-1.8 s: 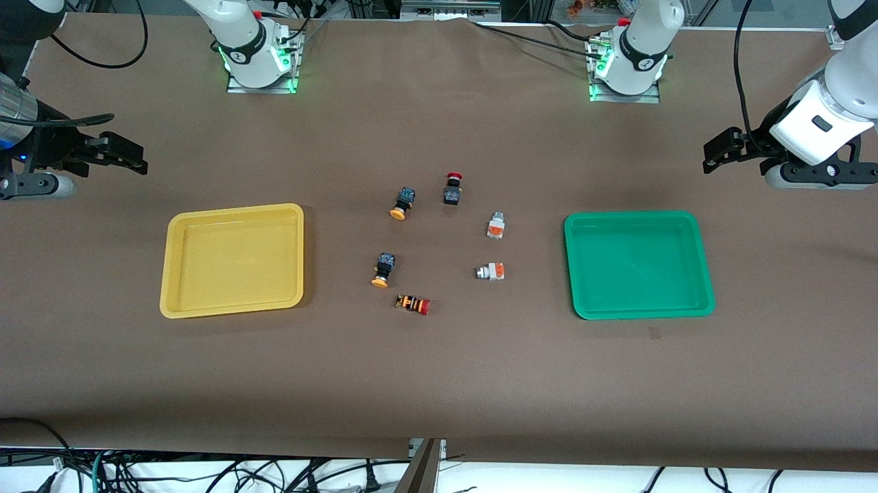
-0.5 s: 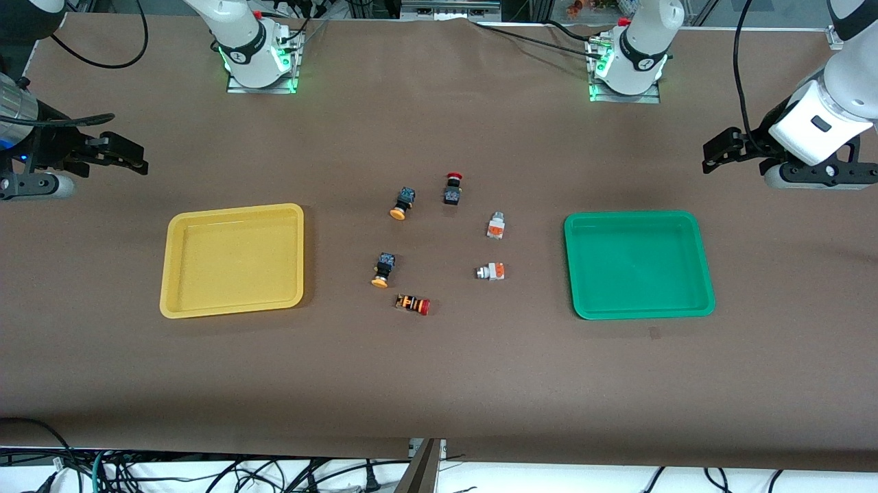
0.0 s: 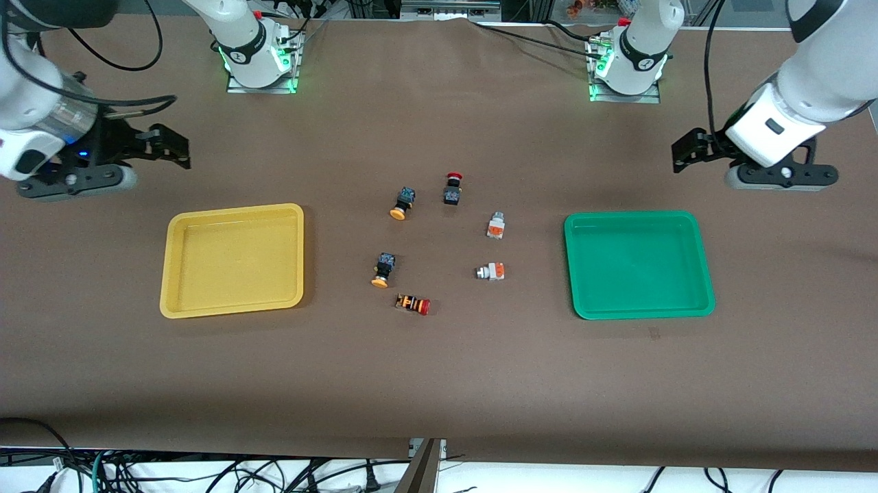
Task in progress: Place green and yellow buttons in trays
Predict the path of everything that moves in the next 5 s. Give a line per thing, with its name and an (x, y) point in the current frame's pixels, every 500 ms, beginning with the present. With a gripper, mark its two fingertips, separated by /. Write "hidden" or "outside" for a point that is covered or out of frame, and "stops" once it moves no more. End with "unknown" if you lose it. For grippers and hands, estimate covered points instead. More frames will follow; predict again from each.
black button with yellow cap: (383, 270) (383, 270) (383, 270) (383, 270) (382, 270) (369, 272) (355, 274) (333, 275) (248, 265) (208, 252) (207, 248)
robot's left gripper: (676, 168)/(728, 170) (593, 182)/(640, 188) (539, 209)/(582, 215) (505, 220)/(543, 227) (492, 224)/(528, 230) (483, 228)/(518, 233) (483, 231)/(517, 235) (479, 229)/(511, 232) (492, 228)/(507, 228) (510, 227)/(526, 227) (564, 233)/(582, 233)
robot's right gripper: (132, 172)/(185, 164) (186, 205)/(234, 194) (254, 244)/(296, 242) (334, 258)/(372, 264) (357, 267)/(392, 274) (367, 264)/(400, 270) (375, 270)/(391, 273) (321, 272)/(338, 273) (233, 265)/(251, 264) (195, 251)/(213, 249) (197, 245)/(214, 244)

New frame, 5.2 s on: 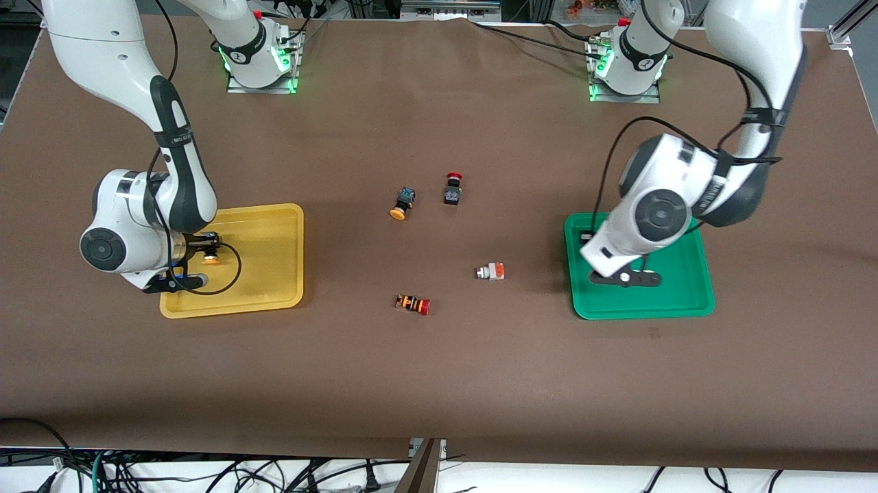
black button with yellow cap: (402, 204) (402, 204) (402, 204) (402, 204) (402, 204) (402, 204) (374, 216) (311, 240) (281, 250) (269, 252) (263, 253)
robot's left gripper: (596, 243)/(614, 244) (609, 261)/(625, 262) (590, 261)/(615, 263) (600, 258)/(638, 259) (576, 258)/(613, 247) (544, 262)/(567, 230) (529, 278)/(536, 240) (520, 283)/(517, 245) (507, 284)/(503, 248) (497, 282)/(494, 247) (497, 286)/(493, 253)
robot's right gripper: (195, 245)/(216, 243) (201, 249)/(237, 245) (277, 234)/(313, 236) (350, 211)/(384, 220) (382, 201)/(415, 210) (391, 201)/(417, 208) (383, 215)/(397, 218) (304, 245)/(320, 246) (255, 255)/(271, 253) (249, 255)/(277, 251) (228, 260)/(267, 256)

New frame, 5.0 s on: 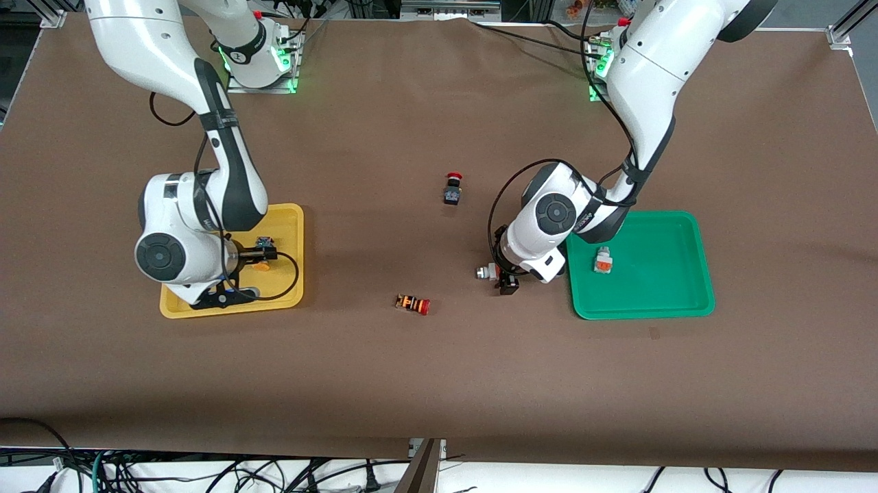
white and orange button: (490, 271) (493, 273) (523, 274) (575, 273) (620, 273) (631, 272) stops
robot's left gripper: (497, 286)/(493, 253) (495, 280)/(494, 265) (516, 280)/(515, 265) (568, 279)/(570, 263) (629, 285)/(636, 270) (628, 281)/(637, 269) (631, 287)/(648, 266) (650, 284)/(676, 256) (670, 269)/(700, 239) (694, 237)/(737, 217) (731, 210)/(781, 205)
robot's right gripper: (228, 260)/(267, 256) (215, 259)/(255, 255) (168, 240)/(211, 235) (108, 204)/(160, 199) (80, 179)/(136, 175) stops

